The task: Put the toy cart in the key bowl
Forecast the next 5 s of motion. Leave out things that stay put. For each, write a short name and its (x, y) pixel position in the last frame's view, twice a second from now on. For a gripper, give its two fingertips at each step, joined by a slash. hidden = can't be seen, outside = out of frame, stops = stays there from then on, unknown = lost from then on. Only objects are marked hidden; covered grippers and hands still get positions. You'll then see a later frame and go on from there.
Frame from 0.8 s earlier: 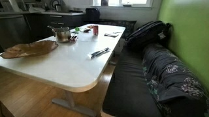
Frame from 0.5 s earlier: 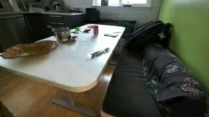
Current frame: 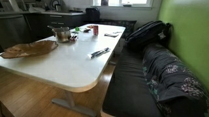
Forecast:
gripper: outside (30, 2)/(15, 4) (55, 9)/(37, 13) (79, 32)/(63, 36) (81, 34)/(66, 37) (84, 31)/(74, 33) (89, 32)/(80, 33) (87, 36)/(78, 36) (85, 34)/(77, 34) (85, 38)/(77, 37) (84, 38)/(76, 37)

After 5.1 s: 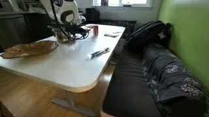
red toy cart: (74, 38) (76, 37) (79, 35) (85, 31) (90, 26) (90, 30) (88, 31) (85, 33) (70, 34) (48, 27) (44, 33)
gripper: (84, 38)/(76, 38) (82, 39)/(79, 39) (80, 36)/(80, 36) (83, 30)/(82, 30) (92, 24)/(91, 24) (94, 32)/(93, 32) (88, 30)/(88, 30) (86, 33)/(85, 33) (72, 35)/(72, 35) (46, 23)/(46, 23) (48, 32)/(48, 32)

